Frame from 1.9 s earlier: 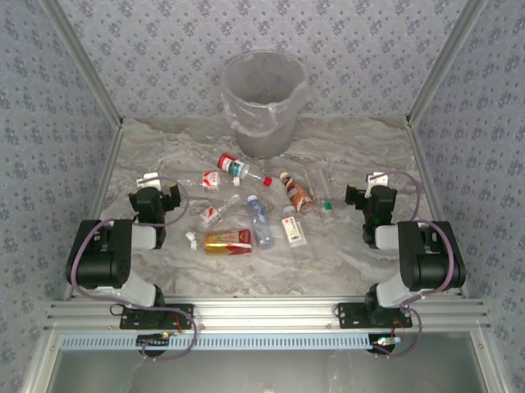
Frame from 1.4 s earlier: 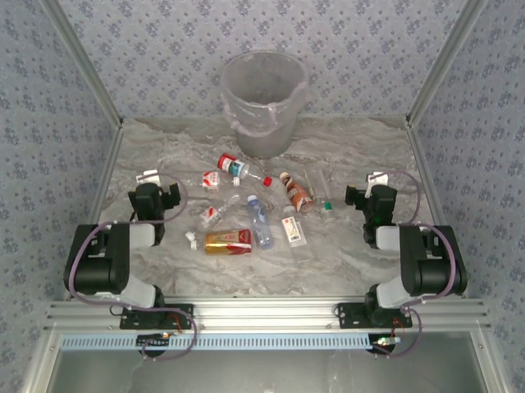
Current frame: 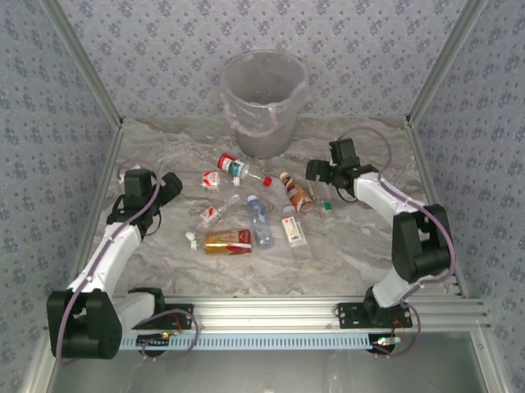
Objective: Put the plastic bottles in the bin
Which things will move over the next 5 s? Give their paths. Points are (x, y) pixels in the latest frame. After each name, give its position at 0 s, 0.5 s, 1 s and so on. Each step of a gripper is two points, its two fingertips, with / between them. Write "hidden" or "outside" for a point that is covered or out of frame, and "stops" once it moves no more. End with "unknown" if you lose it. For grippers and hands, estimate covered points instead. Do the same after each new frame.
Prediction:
clear bottle with green label: (321, 193) (321, 193) (321, 195) (327, 184) (312, 148) (291, 106) (273, 76) (269, 94) hidden hidden hidden
robot's left gripper: (150, 198)/(173, 181) (154, 199)/(176, 181) (157, 200)/(179, 182) (159, 198)/(180, 181) (162, 198)/(182, 180) (164, 197)/(184, 179) (165, 198)/(184, 179) (167, 200)/(186, 182) (170, 202)/(189, 183) (172, 201)/(191, 182) (174, 202)/(192, 183)
robot's right gripper: (313, 171)/(340, 176) (304, 177)/(327, 180) (309, 178)/(327, 179) (320, 159)/(336, 161) (314, 114)/(331, 118) (289, 46)/(304, 49) (270, 35)/(289, 34) (263, 69)/(281, 65) (259, 90)/(281, 84) (262, 81)/(288, 74) (285, 111)/(316, 104)

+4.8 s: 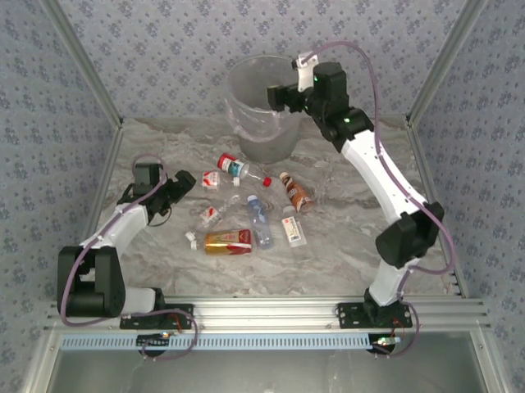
clear white-capped bottle with red and white label: (207, 181) (207, 181) (207, 181) (207, 181) (207, 181) (207, 179) (203, 177) (196, 164) (196, 153) (205, 124) (223, 95)
clear bottle with red cap and red label: (240, 168) (240, 168) (240, 168) (239, 168) (239, 169) (238, 170) (237, 171) (232, 177) stops
robot's left gripper: (173, 200)/(191, 181) (175, 205)/(191, 183) (174, 196)/(184, 170) (176, 190)/(184, 165) (181, 191)/(189, 167) (183, 186)/(187, 173) (180, 186)/(184, 173) (167, 169)/(170, 156) (163, 152)/(166, 139) (176, 123)/(179, 110) (187, 79)/(190, 66)
robot's right gripper: (273, 88)/(304, 80) (305, 132)/(337, 131) (333, 138)/(366, 145) (346, 145)/(378, 154) (352, 148)/(384, 158) (356, 150)/(389, 161) (358, 151)/(390, 162) (357, 153)/(389, 164) (353, 153)/(385, 164) (351, 153)/(382, 165) (349, 153)/(379, 165)

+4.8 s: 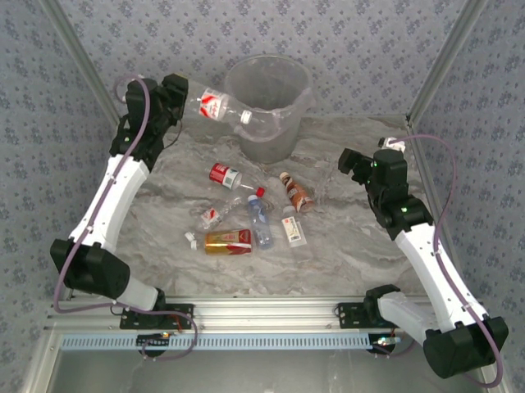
clear white-capped bottle with red and white label: (211, 104) (241, 81) (260, 71) (264, 82) (268, 93) hidden hidden hidden hidden hidden hidden
robot's left gripper: (181, 95)/(183, 81) (209, 61)/(216, 50) (231, 48)/(240, 39) (245, 63)/(255, 57) (247, 70)/(265, 62) (246, 79)/(268, 66) (236, 72)/(256, 55) (232, 89)/(253, 71) (236, 90)/(259, 75) (230, 96)/(255, 81) (217, 120)/(241, 104)
robot's right gripper: (350, 153)/(380, 165) (351, 152)/(381, 165) (352, 158)/(382, 170) (353, 159)/(383, 172) (353, 163)/(383, 176) (353, 164)/(383, 177) (350, 168)/(380, 180) (332, 181)/(360, 190) (311, 201)/(340, 205) (291, 236)/(319, 231) (285, 243)/(313, 235)

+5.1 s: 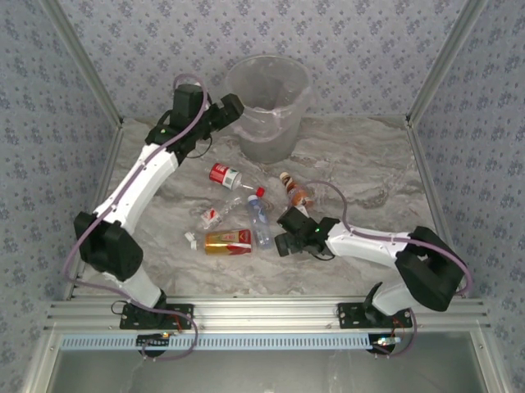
clear square bottle with white label: (295, 234) (295, 234) (295, 234) (293, 231) (286, 216) (279, 168) (272, 124) (271, 87) (272, 73) (261, 93) hidden
brown coffee bottle: (297, 193) (297, 193) (298, 192) (305, 188) (310, 185) (307, 186) (302, 189) (295, 194) (292, 195) (298, 192) (302, 190)
robot's left gripper: (213, 120)/(237, 105) (191, 147)/(213, 130) (185, 159)/(209, 144) (184, 158)/(208, 144) (177, 158)/(199, 141) (177, 166)/(196, 147) (172, 168)/(190, 148) (170, 170)/(190, 151) (171, 172)/(190, 154) stops
robot's right gripper: (284, 243)/(312, 235) (284, 242)/(311, 235) (286, 239)/(310, 234) (288, 230)/(307, 226) (278, 219)/(296, 214) (272, 171)/(291, 167) (263, 121)/(282, 117) (261, 90)/(281, 86) (264, 67)/(284, 64) (255, 88)/(277, 78) (254, 95)/(277, 83)

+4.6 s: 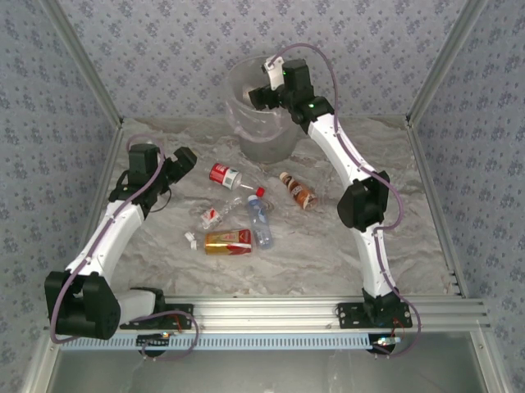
clear bottle with red cap and red label: (231, 179) (231, 179) (231, 179) (231, 179) (231, 179) (231, 179) (231, 179) (231, 179) (232, 177) (232, 176) (226, 158)
robot's left gripper: (171, 175)/(190, 156) (172, 176)/(191, 157) (174, 180)/(193, 161) (178, 189)/(198, 170) (194, 192)/(213, 172) (206, 185)/(219, 161) (208, 182)/(219, 159) (210, 180)/(221, 161) (212, 176)/(221, 162) (212, 172)/(221, 159) (208, 159)/(216, 146)
robot's right gripper: (255, 91)/(278, 80) (252, 95)/(276, 83) (255, 91)/(283, 77) (278, 119)/(309, 110) (296, 143)/(327, 139) (302, 151)/(333, 146) (307, 155)/(339, 150) stops

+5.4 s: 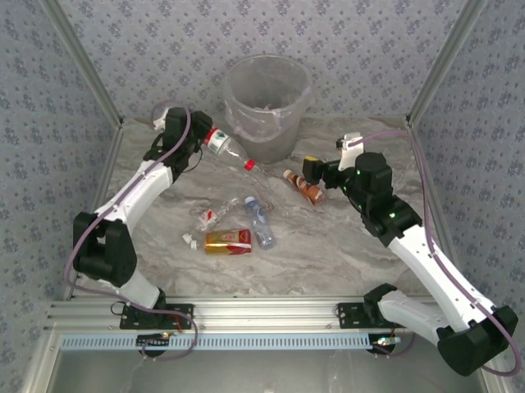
clear bottle with red cap and red label: (221, 143) (223, 117) (247, 82) (261, 70) (262, 81) (262, 92) (261, 99) (256, 102) (251, 105) stops
robot's left gripper: (196, 133)/(204, 119) (193, 99)/(203, 86) (228, 57)/(237, 46) (238, 39)/(250, 29) (236, 40)/(251, 32) (241, 50)/(261, 44) (236, 54)/(263, 46) (228, 62)/(251, 48) (220, 62)/(243, 45) (215, 75)/(239, 60) (201, 111)/(226, 97)
robot's right gripper: (308, 158)/(340, 152) (306, 157)/(338, 152) (306, 157)/(337, 152) (307, 157)/(338, 152) (310, 159)/(342, 155) (311, 159)/(343, 155) (311, 160)/(343, 156) (311, 166)/(343, 162) (303, 179)/(332, 174) (300, 193)/(327, 185) (299, 191)/(324, 182)

